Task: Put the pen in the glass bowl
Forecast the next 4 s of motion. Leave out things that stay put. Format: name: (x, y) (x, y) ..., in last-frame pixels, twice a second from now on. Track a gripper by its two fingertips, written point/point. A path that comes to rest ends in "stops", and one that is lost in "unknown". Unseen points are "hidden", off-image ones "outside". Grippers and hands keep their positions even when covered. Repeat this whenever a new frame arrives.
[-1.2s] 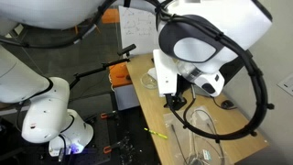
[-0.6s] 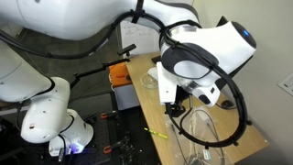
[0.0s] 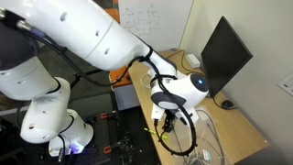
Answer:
yellow pen: (156, 133) (156, 133) (156, 133) (155, 133) (155, 132) (155, 130) (153, 112) (151, 94) (150, 80)
black robot gripper: (166, 132)/(170, 121) (162, 136)/(166, 127) (158, 141)/(162, 132) (157, 140)/(161, 132) (158, 137)/(160, 132) (158, 133)/(159, 130) (156, 114)/(157, 111) (154, 95)/(155, 93) (152, 81)/(153, 79)

